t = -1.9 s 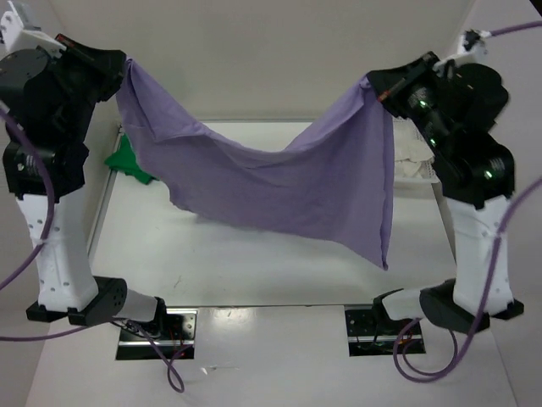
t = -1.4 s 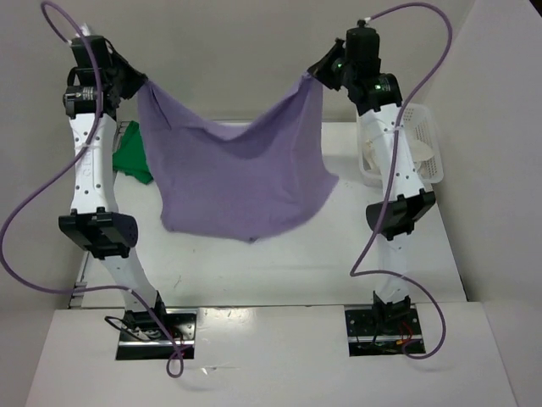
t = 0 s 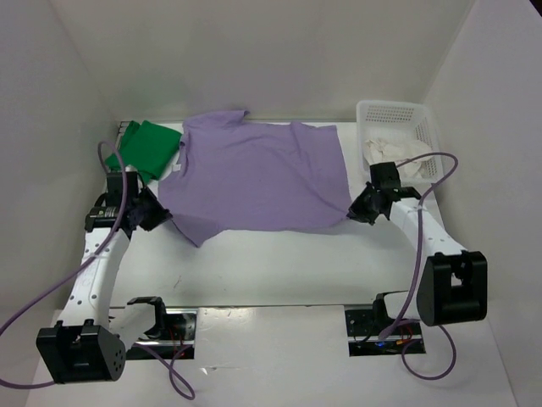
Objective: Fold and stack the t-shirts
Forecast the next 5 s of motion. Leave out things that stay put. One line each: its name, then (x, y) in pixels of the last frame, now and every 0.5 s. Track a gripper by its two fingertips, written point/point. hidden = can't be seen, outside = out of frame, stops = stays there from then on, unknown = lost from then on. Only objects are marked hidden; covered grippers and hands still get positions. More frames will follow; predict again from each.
purple t-shirt: (253, 176) (261, 186) (263, 181) (263, 171) (264, 170) (264, 170) (264, 170) (264, 170) (263, 170) (265, 178) (266, 191)
robot's left gripper: (170, 215)/(170, 215) (164, 219)/(164, 219) (170, 184)/(170, 184) (173, 151)/(173, 151) (189, 144)/(192, 142) (175, 167)/(187, 160) (170, 216)/(179, 207) (176, 211)/(176, 211) (172, 212)/(172, 212) (171, 212)/(171, 212) (163, 233)/(170, 226)
robot's right gripper: (349, 216)/(349, 216) (359, 224)/(359, 224) (358, 222)/(358, 222) (359, 187)/(359, 187) (352, 178)/(352, 178) (353, 165)/(357, 171) (330, 196)/(330, 196) (335, 205)/(338, 209) (354, 209)/(357, 215) (361, 215)/(361, 215) (379, 232)/(379, 234)

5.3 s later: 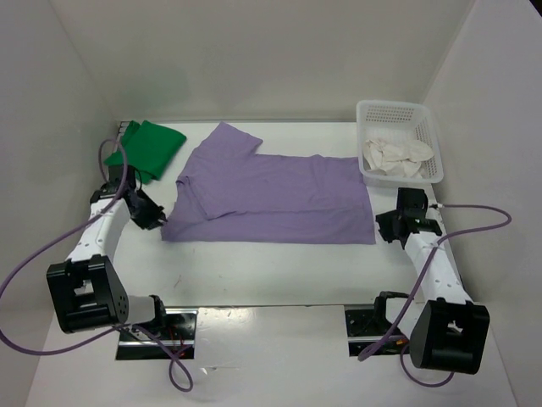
robot's left gripper: (164, 223)/(167, 220) (211, 214)/(219, 208) (206, 221)/(211, 216) (206, 220)/(209, 217) (210, 212)/(210, 212) (224, 195)/(224, 195) (230, 195)/(236, 190) (222, 188)/(223, 187) (215, 231)/(215, 231) (203, 250)/(203, 250) (205, 214)/(205, 214)
robot's right gripper: (378, 222)/(380, 228) (348, 209)/(348, 209) (340, 212)/(340, 212) (338, 212)/(339, 212) (337, 212)/(338, 212) (337, 212)/(337, 212) (337, 212)/(338, 213) (321, 223)/(321, 223) (299, 226)/(299, 226) (306, 244)/(306, 244) (307, 232)/(307, 232)

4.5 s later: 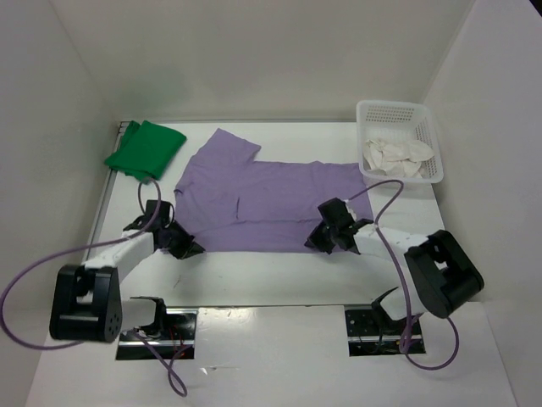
robot's left gripper: (203, 250)/(203, 250) (205, 214)/(205, 214) (210, 238)/(210, 238) (190, 235)/(190, 235) (204, 149)/(205, 149) (205, 130)/(218, 126) (209, 137)/(218, 135) (207, 131)/(216, 129) (208, 130)/(217, 129) (210, 135)/(219, 134) (214, 135)/(218, 135)
robot's right gripper: (307, 244)/(307, 244) (306, 232)/(306, 232) (295, 236)/(295, 236) (302, 230)/(302, 230) (295, 203)/(295, 203) (285, 189)/(285, 189) (282, 186)/(282, 186) (281, 188)/(281, 188) (283, 171)/(283, 171) (309, 160)/(309, 160) (324, 158)/(324, 158)

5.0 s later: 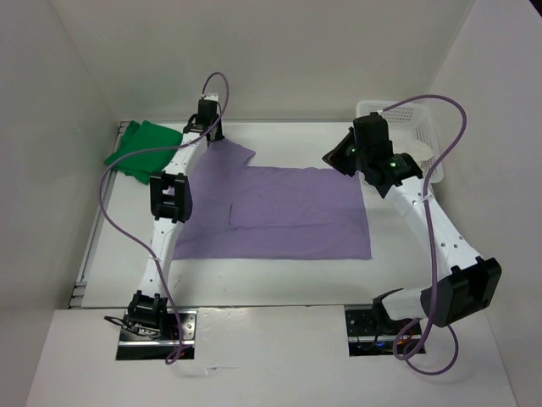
robot's left gripper: (214, 135)/(218, 135) (217, 136)/(217, 136) (206, 137)/(221, 136) (212, 138)/(220, 137) (216, 138)/(216, 138) (218, 146)/(218, 146) (222, 152)/(222, 152) (225, 146)/(225, 146) stops
robot's right gripper: (325, 157)/(325, 157) (330, 154)/(330, 154) (326, 166)/(326, 166) (326, 163)/(326, 163) (328, 156)/(328, 156) (326, 171)/(326, 171) (338, 161)/(340, 163) (345, 174)/(348, 177) (349, 165)/(353, 169) (351, 167)/(354, 172) (352, 171)/(352, 171)

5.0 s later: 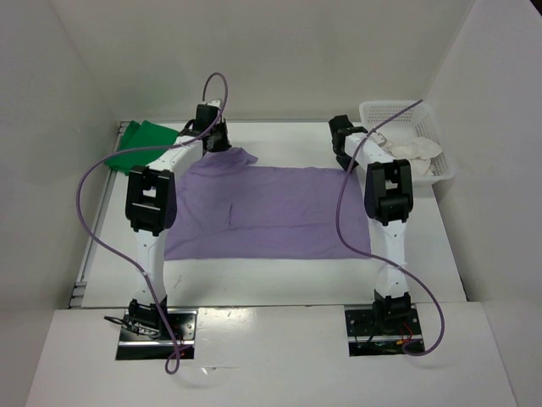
purple t-shirt: (260, 209) (260, 212) (261, 214) (264, 222) (264, 225) stops
robot's left gripper: (229, 146)/(229, 146) (219, 142)/(219, 142) (199, 153)/(199, 153) (189, 185)/(189, 185) (187, 202)/(187, 202) (186, 212)/(186, 212) (184, 202)/(187, 201) (199, 200)/(202, 199) (193, 211)/(196, 210) stops
robot's right gripper: (352, 171)/(352, 171) (357, 173)/(357, 173) (357, 185)/(357, 185) (362, 192)/(362, 192) (363, 199)/(363, 199) (363, 205)/(363, 205) (352, 193)/(352, 193) (252, 212)/(252, 212) (230, 214)/(235, 215) (226, 211)/(231, 212) (227, 222)/(234, 223)

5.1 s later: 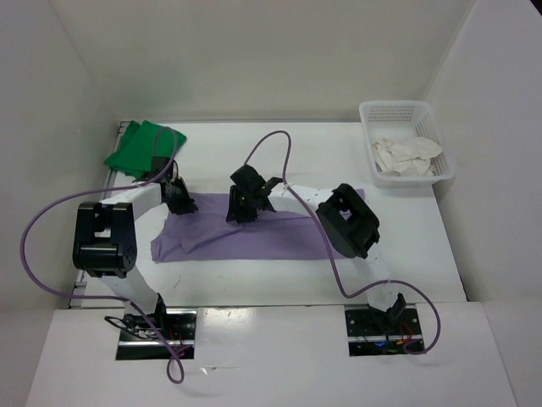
robot's left gripper: (193, 210)/(196, 208) (193, 209)/(196, 208) (193, 210)/(196, 208) (182, 203)/(185, 201) (175, 213)/(181, 209) (183, 207)/(183, 207) (177, 204)/(177, 204) (172, 205)/(179, 200) (170, 200)/(174, 198) (177, 210)/(180, 208) (175, 213)/(179, 210)
robot's right gripper: (228, 220)/(236, 221) (239, 229)/(239, 229) (254, 241)/(256, 241) (246, 233)/(248, 233) (215, 239)/(219, 239) (194, 240)/(201, 239) (192, 255)/(192, 255) (197, 268)/(201, 267) (210, 228)/(214, 227) (237, 224)/(242, 224) (244, 218)/(249, 218)

